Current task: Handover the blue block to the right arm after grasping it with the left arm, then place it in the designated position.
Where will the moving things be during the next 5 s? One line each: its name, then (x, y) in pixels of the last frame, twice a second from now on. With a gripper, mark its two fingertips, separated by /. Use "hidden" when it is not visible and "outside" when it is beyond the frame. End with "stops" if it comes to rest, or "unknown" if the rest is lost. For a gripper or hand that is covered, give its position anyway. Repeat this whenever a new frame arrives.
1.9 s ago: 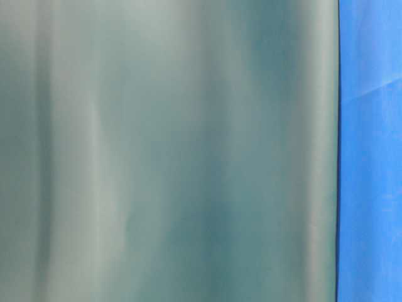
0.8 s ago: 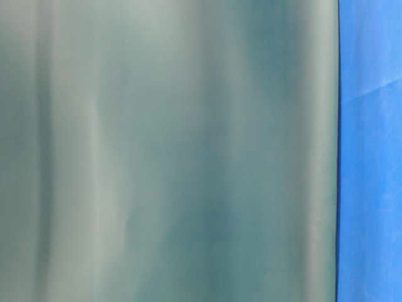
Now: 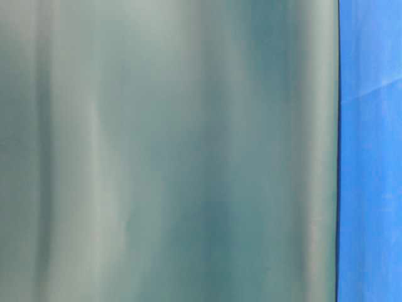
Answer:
left gripper: outside outside (179, 240)/(184, 245) (199, 171)/(199, 183) (218, 101)/(214, 121) (251, 52)/(242, 75) (317, 74)/(304, 87) (335, 89)/(319, 98) (335, 90)/(320, 99) (337, 89)/(321, 99) outside

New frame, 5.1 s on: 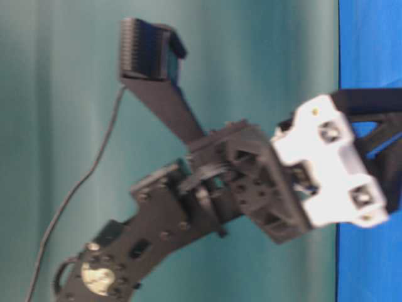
blue block: hidden hidden hidden hidden hidden (296, 119) (281, 119) (264, 120) (264, 121) (246, 129) (193, 163)
left gripper: outside outside outside outside outside (331, 120)/(323, 122) (314, 120)/(308, 122) (297, 120)/(292, 122) (297, 121)/(292, 124) (276, 124)/(273, 126) (215, 152)/(221, 150)

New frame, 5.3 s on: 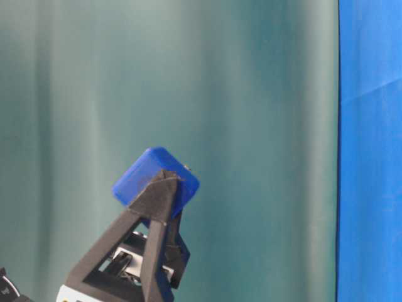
right gripper: outside outside outside outside outside outside outside outside outside (80, 28)/(165, 3) (93, 153)/(177, 127)

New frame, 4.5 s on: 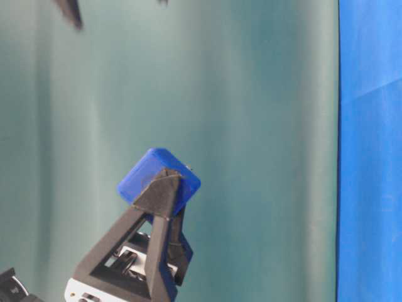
blue block: (159, 187) (156, 188) (153, 189) (150, 189) (148, 189) (145, 189) (135, 165) (126, 130) (122, 100) (118, 70) (120, 59)
left gripper: (173, 171)/(186, 168) (170, 171)/(184, 169) (167, 172)/(181, 170) (164, 172)/(177, 170) (163, 172)/(176, 171) (153, 172)/(169, 168) (141, 182)/(160, 173) (134, 194)/(156, 181) (133, 198)/(156, 184) (133, 201)/(155, 187) (133, 202)/(155, 187)
right gripper: (80, 28)/(165, 3) (93, 153)/(177, 127) (103, 178)/(183, 153) (112, 202)/(189, 178) (116, 211)/(192, 187) (111, 211)/(187, 190) (103, 185)/(172, 166) (96, 145)/(156, 127) (92, 109)/(143, 96) (88, 74)/(130, 65) (92, 59)/(123, 56)

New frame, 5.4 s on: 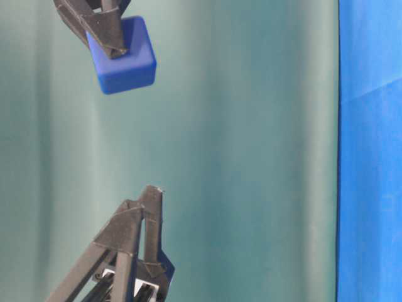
blue block: (122, 55) (122, 55) (129, 52) (160, 37) (185, 24) (190, 25) (230, 39) (328, 76) hidden hidden hidden
right gripper: (98, 52)/(118, 54) (98, 52)/(118, 54) (105, 49)/(126, 51) (136, 38)/(160, 37) (160, 29)/(186, 21) (165, 31)/(192, 22) (204, 46)/(235, 36) (299, 85)/(343, 77) outside outside outside

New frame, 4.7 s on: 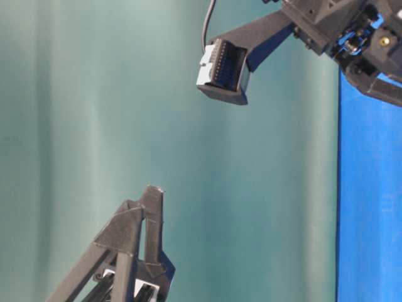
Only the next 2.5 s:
right gripper: outside outside outside (253, 94)/(259, 75) (211, 78)/(210, 57) (159, 58)/(147, 34)

